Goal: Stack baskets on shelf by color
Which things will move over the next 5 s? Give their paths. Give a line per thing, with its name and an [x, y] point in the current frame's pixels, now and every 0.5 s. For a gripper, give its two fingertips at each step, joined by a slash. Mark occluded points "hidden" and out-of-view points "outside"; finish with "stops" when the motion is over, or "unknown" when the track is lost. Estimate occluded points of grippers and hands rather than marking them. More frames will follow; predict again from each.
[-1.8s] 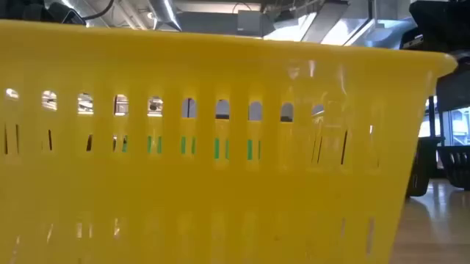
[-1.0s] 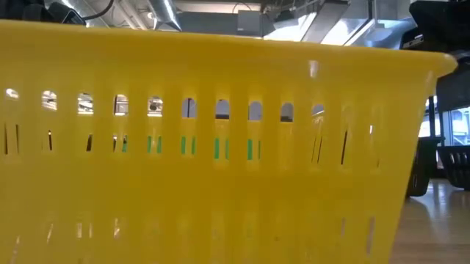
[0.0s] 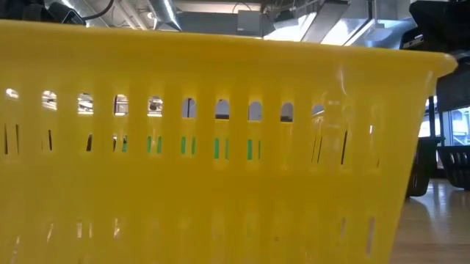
robot's left gripper: [125, 64]/[125, 64] [125, 64]/[125, 64] [128, 60]/[128, 60] [130, 42]/[130, 42] [117, 71]/[117, 71] [114, 90]/[114, 90] [116, 97]/[116, 97] [117, 100]/[117, 100] [125, 100]/[128, 100] [124, 103]/[130, 103] [132, 128]/[137, 128]

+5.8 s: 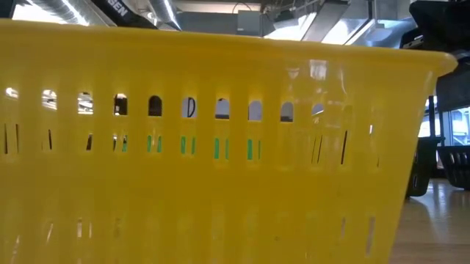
small green plastic basket: [147, 152] [147, 152] [147, 152] [147, 152] [147, 152] [147, 152] [147, 152] [158, 129] [186, 71] [214, 13] [251, 30]
robot's left gripper: [133, 145]/[137, 146] [136, 145]/[140, 146] [136, 145]/[140, 146] [138, 145]/[142, 146] [138, 144]/[142, 146] [134, 158]/[138, 160] [132, 166]/[132, 166] [129, 138]/[129, 138] [167, 86]/[167, 86] [219, 30]/[219, 30] [250, 59]/[250, 59]
robot's right gripper: [414, 6]/[414, 6] [414, 6]/[414, 6] [380, 35]/[380, 35] [377, 22]/[377, 22] outside [359, 0]/[359, 0] outside outside outside [352, 1]/[352, 1] [351, 6]/[351, 6]

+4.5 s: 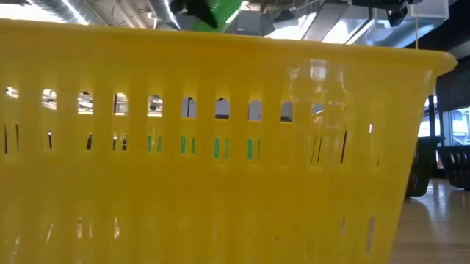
small green plastic basket: [214, 13] [251, 30] [281, 44] [282, 47] [281, 49] [281, 52] [281, 56] [279, 56] stops
robot's left gripper: [219, 30]/[219, 30] [250, 59]/[250, 59] [252, 74]/[252, 74] [249, 74]/[249, 74] [248, 75]/[248, 75] [250, 73]/[250, 73] [254, 70]/[254, 70] stops
robot's right gripper: [352, 1]/[352, 1] [351, 6]/[351, 6] [342, 2]/[343, 4] outside [289, 2]/[295, 6] [288, 30]/[293, 32] [286, 38]/[291, 40] [287, 42]/[292, 45] [293, 44]/[297, 45] [296, 47]/[299, 47] [290, 37]/[294, 37]

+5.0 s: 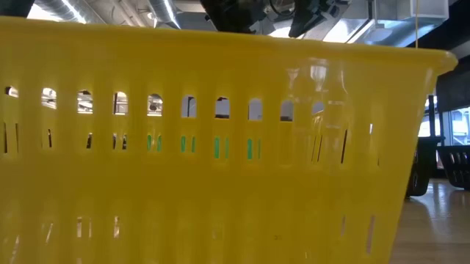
small green plastic basket: [276, 56] [276, 54] [276, 55] hidden hidden hidden hidden hidden [287, 128] [286, 143] hidden
robot's left gripper: [255, 69]/[255, 69] [256, 68]/[256, 68] [258, 66]/[258, 66] [257, 67]/[257, 67] [262, 64]/[260, 66] [261, 56]/[259, 59] [249, 26]/[249, 28] [228, 18]/[228, 19] [227, 16]/[227, 17] [224, 19]/[224, 21] [223, 21]/[222, 22]
robot's right gripper: [290, 37]/[294, 37] [296, 41]/[300, 42] [297, 47]/[301, 48] [297, 51]/[297, 51] [296, 52]/[296, 52] [298, 52]/[298, 52] [309, 66]/[309, 66] [303, 96]/[303, 96] [297, 121]/[298, 121] [291, 131]/[294, 131] [290, 128]/[296, 129]

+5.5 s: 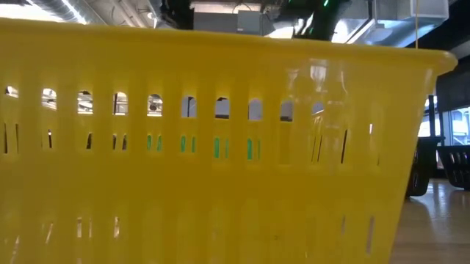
robot's left gripper: [191, 51]/[192, 51] [182, 98]/[182, 96] [182, 136]/[180, 137] [177, 145]/[175, 147] [170, 161]/[169, 162] [171, 163]/[171, 164] [177, 117]/[177, 117] [185, 68]/[185, 68] [190, 63]/[190, 63] [190, 62]/[190, 62] [193, 60]/[193, 60]
robot's right gripper: [302, 87]/[307, 88] [302, 48]/[305, 50] [301, 44]/[303, 47] [301, 44]/[303, 47] [301, 44]/[303, 47] [301, 44]/[303, 47] [297, 43]/[299, 46] [245, 25]/[247, 26] [218, 20]/[221, 22] [214, 30]/[218, 31] [215, 38]/[219, 40]

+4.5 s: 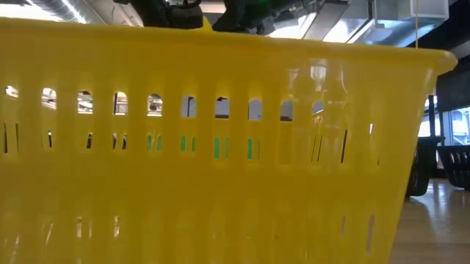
small yellow plastic basket: [201, 48] [201, 51] hidden hidden hidden hidden [224, 48] [292, 40] [350, 59] hidden hidden
robot's left gripper: [190, 62]/[190, 62] [193, 60]/[193, 60] [201, 58]/[201, 58] [203, 58]/[203, 58] [204, 59]/[205, 61] [205, 41]/[207, 44] [182, 14]/[185, 17] [177, 9]/[179, 11] [191, 44]/[192, 43] [189, 49]/[190, 48] [189, 49]/[190, 48]
robot's right gripper: [214, 30]/[218, 31] [215, 38]/[219, 40] [213, 50]/[216, 52] [214, 50]/[214, 50] [215, 52]/[215, 52] [219, 56]/[219, 56] [250, 36]/[250, 36] [313, 25]/[313, 25] [359, 47]/[359, 47] [351, 95]/[351, 95] [345, 124]/[345, 124]

